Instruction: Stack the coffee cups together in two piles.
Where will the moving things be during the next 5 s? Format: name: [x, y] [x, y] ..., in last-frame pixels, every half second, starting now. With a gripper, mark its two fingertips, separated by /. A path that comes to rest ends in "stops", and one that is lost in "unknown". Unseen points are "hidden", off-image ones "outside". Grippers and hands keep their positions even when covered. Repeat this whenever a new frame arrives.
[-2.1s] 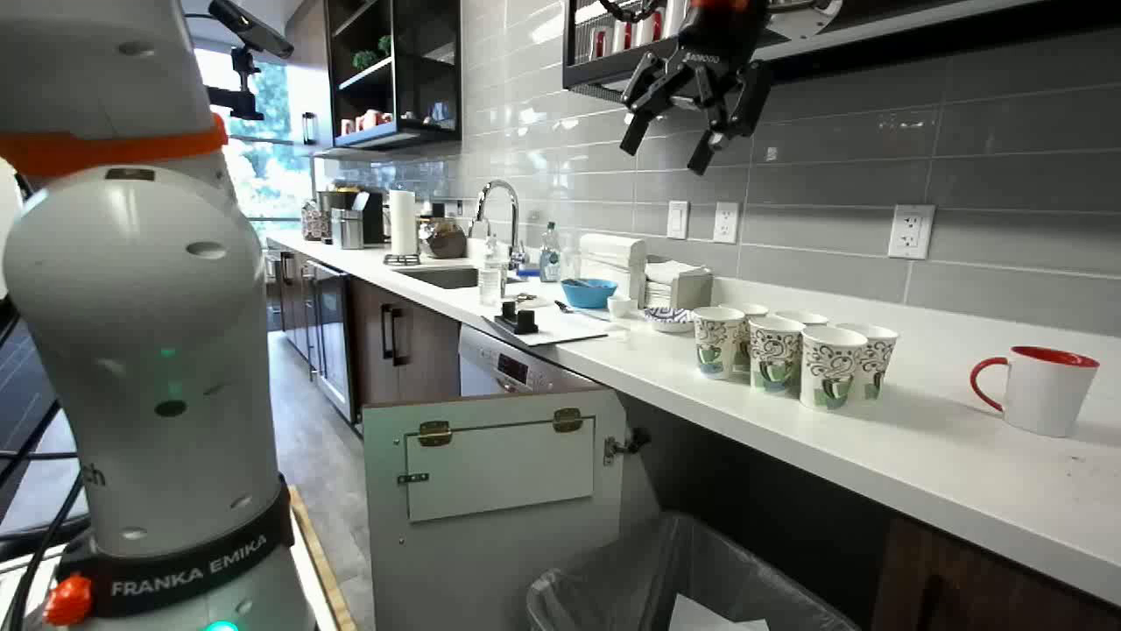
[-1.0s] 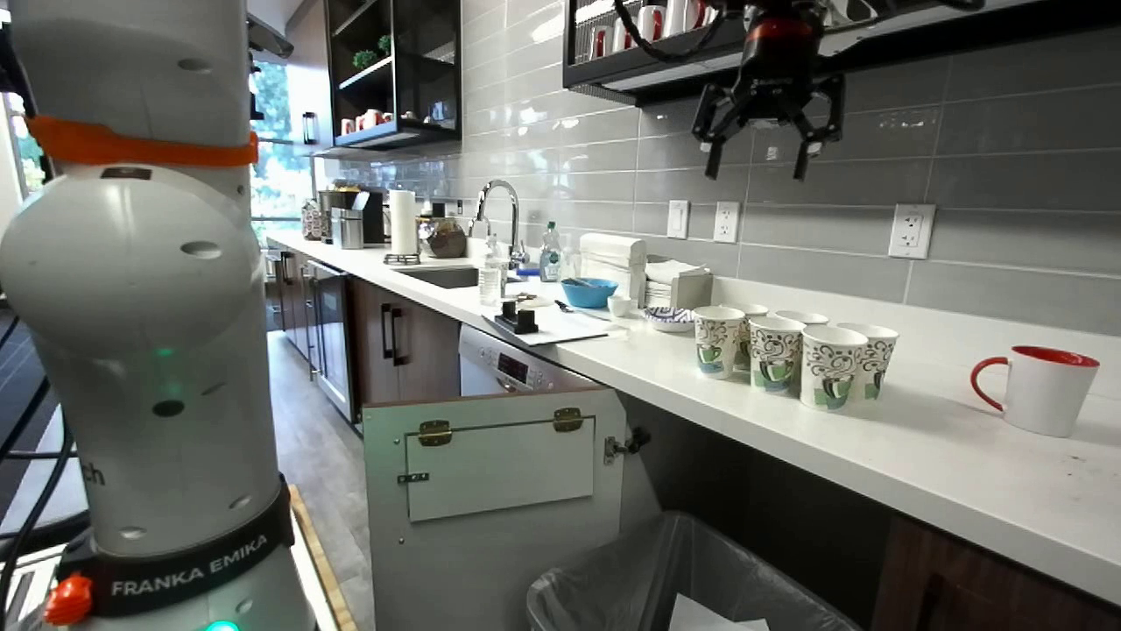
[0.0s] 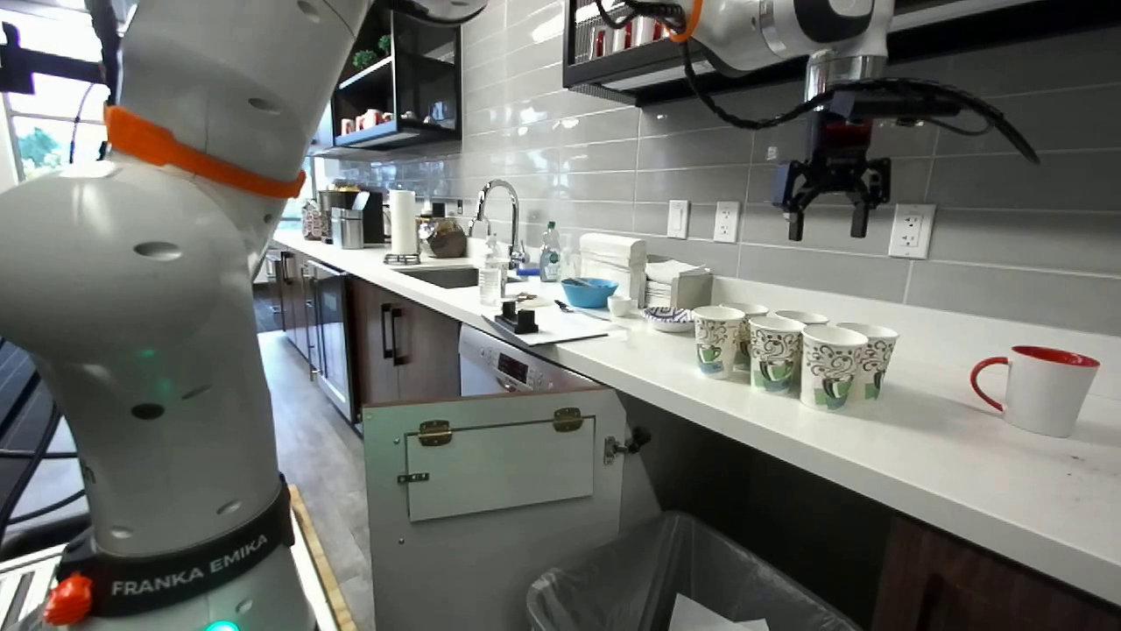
patterned paper coffee cup: [832, 368] [832, 368] [832, 368] [832, 368] [832, 368] [832, 368] [832, 368] [832, 368] [834, 367] [843, 364] [859, 358]
patterned paper coffee cup: [864, 359] [864, 359] [864, 359] [864, 359] [864, 359] [864, 359] [864, 359] [864, 359] [865, 360] [875, 358] [892, 349]
gripper: [857, 238]/[799, 241] [831, 270]/[791, 268] [835, 278]/[800, 275] [836, 280]/[799, 283] [858, 297]/[820, 307] [850, 314]/[814, 323] [855, 317]/[819, 326] [859, 326]/[824, 336] [854, 341]/[834, 347] [860, 345]/[857, 346] [881, 336]/[879, 337]

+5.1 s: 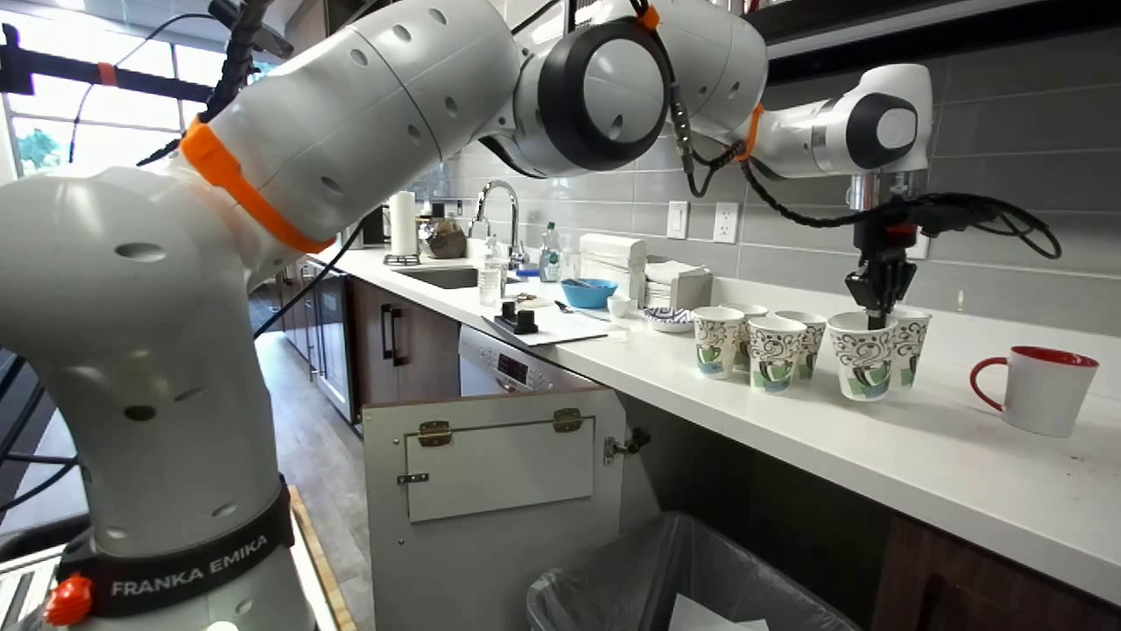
patterned paper coffee cup: [864, 356] [843, 323] [822, 291] [804, 275] [791, 280] [784, 285] [781, 287] [779, 289] [779, 291] [779, 310] [778, 337]
patterned paper coffee cup: [897, 347] [874, 317] [851, 286] [829, 271] [812, 276] [804, 281] stops
gripper: [881, 331]/[879, 332] [864, 286]/[862, 286] [837, 250]/[835, 251] [820, 251]/[818, 251] [802, 255]/[800, 255] [799, 263]/[798, 264] [791, 261]/[790, 262] stops

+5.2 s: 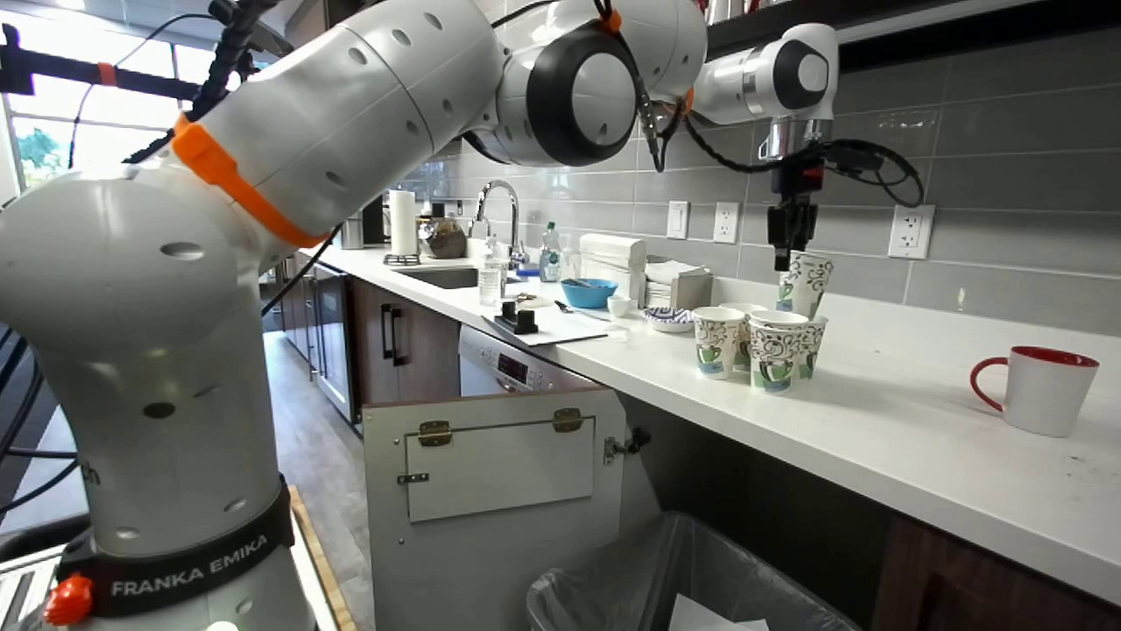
patterned paper coffee cup: [802, 286] [800, 326] [799, 339] stops
patterned paper coffee cup: [716, 342] [716, 342] [716, 342] [716, 342] [716, 342] [716, 342] [717, 342] [717, 336] [716, 316] [730, 282] [749, 257]
patterned paper coffee cup: [743, 337] [743, 337] [743, 337] [743, 337] [743, 337] [743, 337] [742, 337] [740, 334] [736, 317] [749, 280] [769, 252]
gripper: [797, 267]/[785, 271] [801, 266]/[782, 271] [800, 268]/[781, 273] [769, 266]/[751, 271] [745, 288]/[727, 292] [742, 306]/[725, 309] [736, 318]/[725, 320] [731, 321]/[729, 321] [728, 301]/[727, 301] [733, 263]/[732, 263] [761, 232]/[760, 232]

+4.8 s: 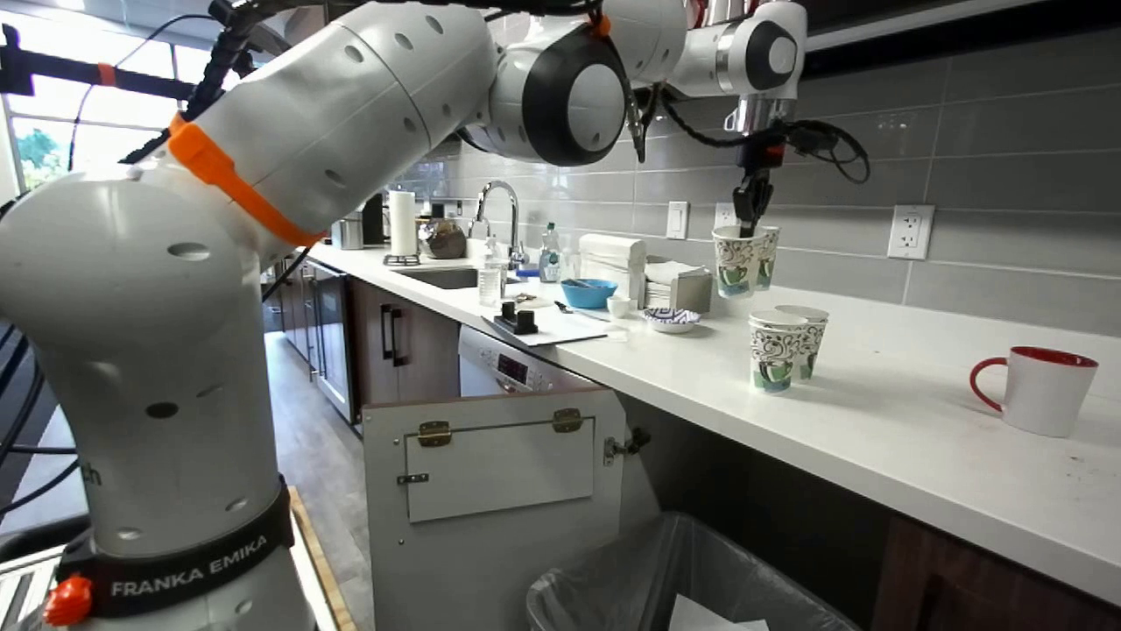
patterned paper coffee cup: [737, 261] [765, 251] [783, 259] [785, 267] [784, 276] [782, 279] [782, 280] [783, 281] [779, 294] [778, 342] [778, 342]
patterned paper coffee cup: [757, 258] [788, 246] [806, 253] [806, 262] [805, 271] [803, 275] [802, 276] [802, 277] [802, 286] [801, 333] [801, 333]
gripper: [749, 241]/[748, 241] [779, 229]/[778, 230] [797, 236]/[795, 236] [796, 244]/[795, 245] [796, 253]/[795, 253] [795, 256]/[794, 256] [794, 258]/[793, 258] stops

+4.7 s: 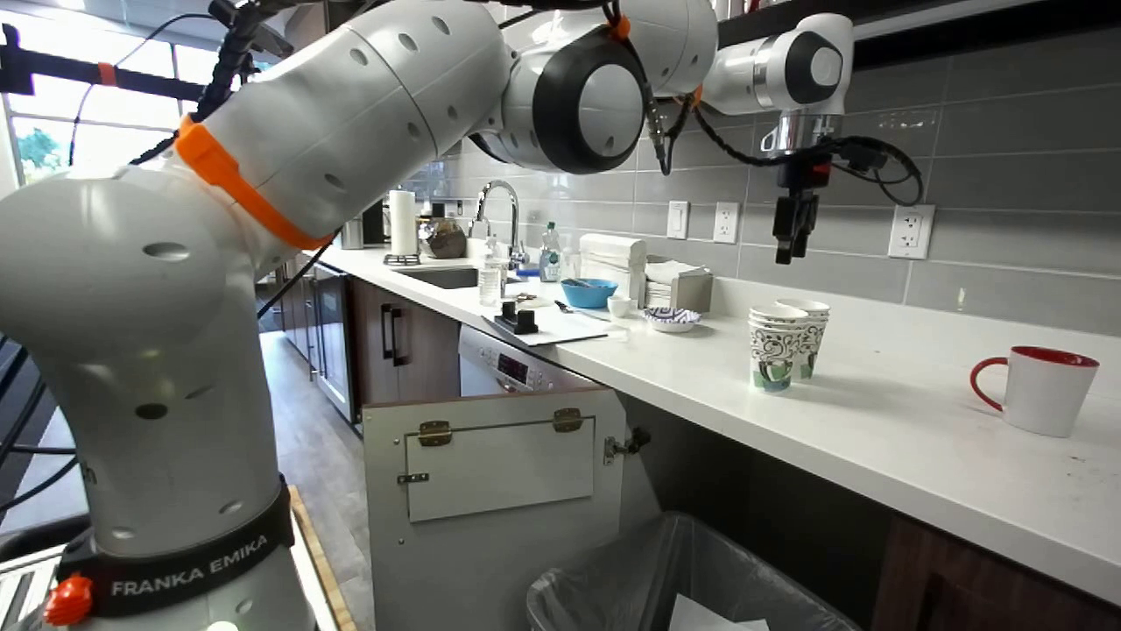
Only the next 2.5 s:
gripper: [799, 258]/[786, 264] [798, 253]/[782, 259] [781, 238]/[748, 242] [778, 223]/[732, 224] [788, 223]/[735, 224] [768, 215]/[714, 211]

